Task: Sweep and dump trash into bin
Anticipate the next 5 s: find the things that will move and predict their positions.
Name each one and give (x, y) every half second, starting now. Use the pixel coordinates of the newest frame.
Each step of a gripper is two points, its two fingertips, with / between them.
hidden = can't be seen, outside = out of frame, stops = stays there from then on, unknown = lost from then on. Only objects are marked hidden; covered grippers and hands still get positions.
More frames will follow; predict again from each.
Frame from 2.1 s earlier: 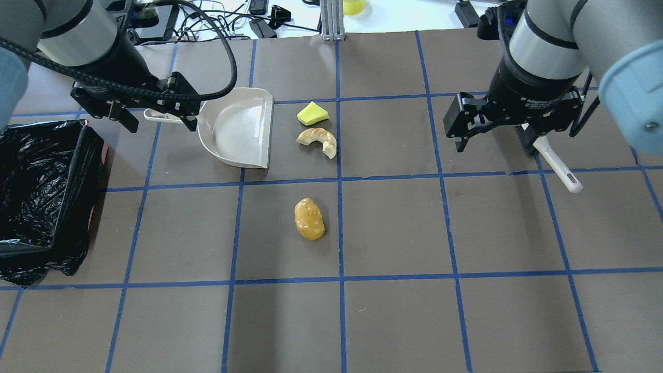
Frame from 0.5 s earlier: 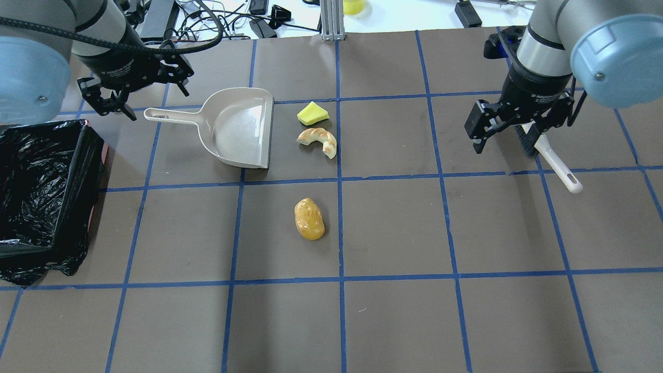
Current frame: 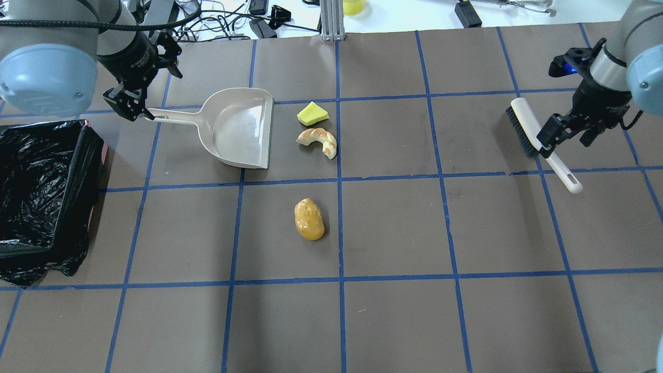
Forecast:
white hand brush: (538, 138) (538, 138) (538, 138) (538, 138) (538, 135) (538, 129) (538, 124) (508, 120) (447, 131) (384, 137) (343, 137)
robot's left gripper: (152, 116)/(178, 79) (150, 127)/(167, 91) (161, 133)/(170, 101) (170, 132)/(177, 101) (175, 133)/(181, 102) (177, 136)/(183, 106) (181, 132)/(184, 117) (180, 129)/(182, 119) (178, 135)/(180, 124) (179, 136)/(181, 126) (174, 133)/(176, 122)
robot's right gripper: (542, 155)/(580, 145) (555, 171)/(589, 159) (550, 182)/(581, 171) (548, 187)/(576, 178) (555, 187)/(569, 183) (558, 184)/(569, 181) (558, 171)/(569, 168) (524, 168)/(536, 166) (447, 181)/(460, 181) (372, 185)/(384, 188) (337, 186)/(348, 188)

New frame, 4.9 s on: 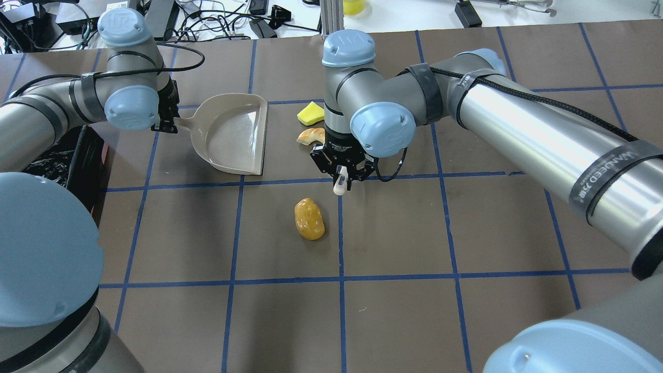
white hand brush: (344, 137) (338, 140) (324, 141) (304, 142) (285, 143) (266, 146) (244, 149) (263, 130) (313, 98) (315, 101) (288, 112)
yellow sponge piece: (313, 114) (312, 114) hidden hidden hidden (290, 102) hidden hidden (288, 102) (286, 103) (272, 110)
curved croissant piece: (319, 142) (317, 142) hidden hidden hidden hidden hidden (216, 128) stops
robot's right gripper: (338, 185)/(349, 188) (327, 189)/(339, 192) (314, 192)/(325, 195) (300, 193)/(311, 196) (280, 195)/(291, 195) (265, 199)/(277, 198) (241, 203)/(252, 202) (265, 185)/(277, 183) (319, 150)/(331, 148) (325, 148)/(336, 145) (294, 165)/(305, 163)

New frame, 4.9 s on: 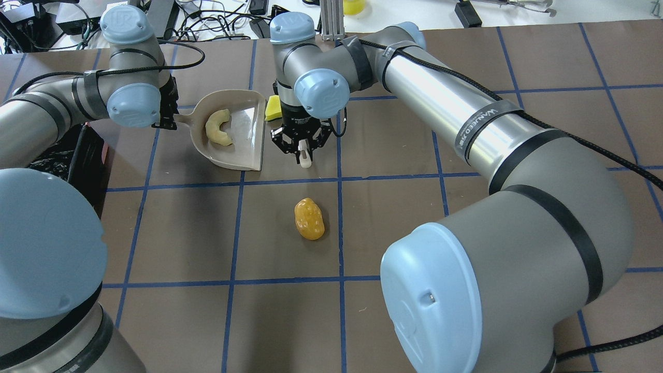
beige dustpan: (222, 127) (222, 127) (222, 127) (223, 128) (225, 150) (227, 172) (228, 191) (226, 196) (227, 193) (228, 189) (228, 187)
white hand brush: (292, 110) (259, 130) (265, 125) (321, 110) (335, 159) (349, 210) (345, 242) (326, 246) (297, 231) (262, 212) (245, 203)
yellow sponge piece: (276, 108) (243, 128) (239, 130) (242, 130) (245, 150) (247, 170) (248, 188) (245, 193) (244, 190) hidden hidden
curved croissant piece: (218, 127) (218, 127) (217, 128) (217, 128) (219, 150) (221, 172) (222, 190) (220, 196) (220, 193) hidden hidden
golden potato: (309, 219) (309, 219) (309, 219) (309, 219) (309, 219) (309, 219) (309, 219) hidden hidden (265, 178) hidden
robot's left gripper: (173, 130)/(175, 119) (173, 129)/(175, 118) (172, 128)/(174, 117) (172, 130)/(175, 119) (178, 145)/(181, 134) (175, 170)/(177, 158) (175, 196)/(178, 184) (171, 201)/(174, 189) (172, 197)/(174, 185) (175, 194)/(177, 182) (175, 192)/(177, 180)
robot's right gripper: (299, 162)/(310, 160) (259, 183)/(270, 182) (266, 178)/(277, 177) (317, 165)/(329, 165) (360, 216)/(373, 216) (364, 271)/(378, 272) (331, 295)/(345, 298) (309, 299)/(321, 302) (283, 284)/(294, 288) (242, 261)/(253, 264) (227, 254)/(239, 255)

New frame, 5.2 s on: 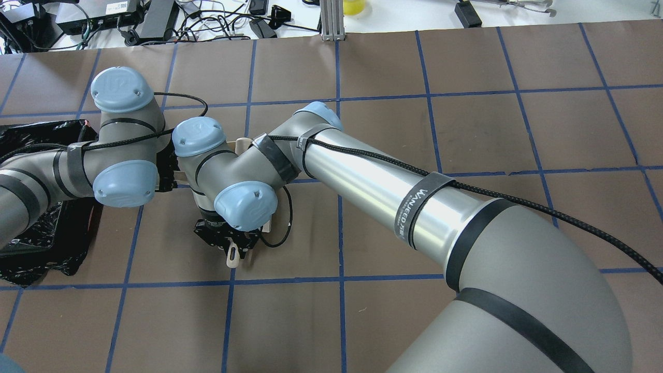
beige dustpan: (228, 185) (228, 180) (230, 172) (210, 158) (171, 142) (90, 154) (29, 175) (10, 182) (5, 182) (2, 179) (2, 163)
white hand brush: (238, 199) (268, 171) (346, 142) (433, 129) (510, 123) (534, 132) stops
yellow sponge piece: hidden (232, 161) (235, 153) (217, 138) (180, 120) (104, 130) (40, 149) hidden hidden hidden hidden
curved croissant piece: hidden (223, 178) (227, 172) (209, 158) (169, 141) (92, 151) (27, 171) hidden hidden hidden hidden
golden potato: hidden (255, 155) (259, 147) (242, 131) (205, 113) (130, 125) (66, 149) (36, 161) (19, 168) (6, 172) (9, 164)
robot's left gripper: (174, 187)/(176, 175) (173, 183)/(175, 170) (178, 179)/(180, 166) (165, 157)/(168, 144) (116, 143)/(120, 130) (28, 147)/(36, 133) outside outside outside outside outside
robot's right gripper: (232, 255)/(243, 256) (257, 233)/(269, 234) (334, 206)/(347, 207) (439, 185)/(453, 185) (526, 178)/(539, 177) (548, 183)/(561, 182) (551, 183)/(563, 182) (550, 183)/(562, 182) (543, 177)/(572, 175) (548, 155)/(589, 151) (555, 126)/(607, 125)

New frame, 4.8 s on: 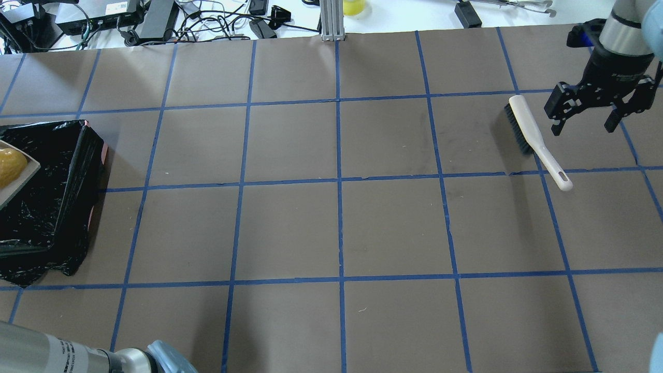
beige dustpan: (2, 172) (2, 149) (2, 144) (3, 140) (3, 137) (19, 138) (93, 133) (158, 130) (196, 130) (208, 129) (216, 128)
golden potato: (5, 168) (15, 158) (20, 189) (22, 205) (23, 205) (23, 205) (23, 205) (23, 205) (23, 205) (23, 205) hidden
robot's left gripper: outside outside outside outside outside outside (25, 103)/(35, 91) (99, 125)/(104, 112) (143, 131)/(146, 119) (158, 128)/(162, 117) (181, 131)/(184, 120)
robot's right gripper: (556, 133)/(606, 130) (535, 117)/(592, 117) (511, 103)/(574, 101) (488, 79)/(547, 80) (494, 38)/(552, 41) (465, 57)/(521, 59) (459, 86)/(516, 86) (460, 90)/(517, 91) stops

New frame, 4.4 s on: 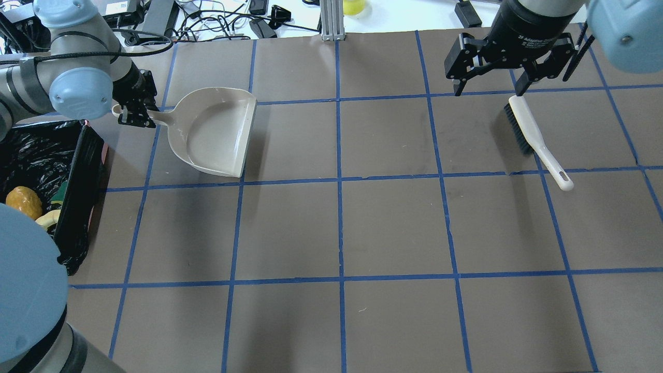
beige dustpan: (206, 130) (214, 128) (223, 127) (231, 125) stops
robot's left gripper: (153, 128)/(157, 117) (179, 132)/(182, 121) (182, 126)/(185, 115) (183, 125)/(186, 114) (183, 126)/(186, 116) (183, 127)/(186, 117) (182, 128)/(185, 116) (180, 128)/(184, 113) (171, 116)/(178, 101) (155, 105)/(175, 82) (162, 102)/(199, 79)

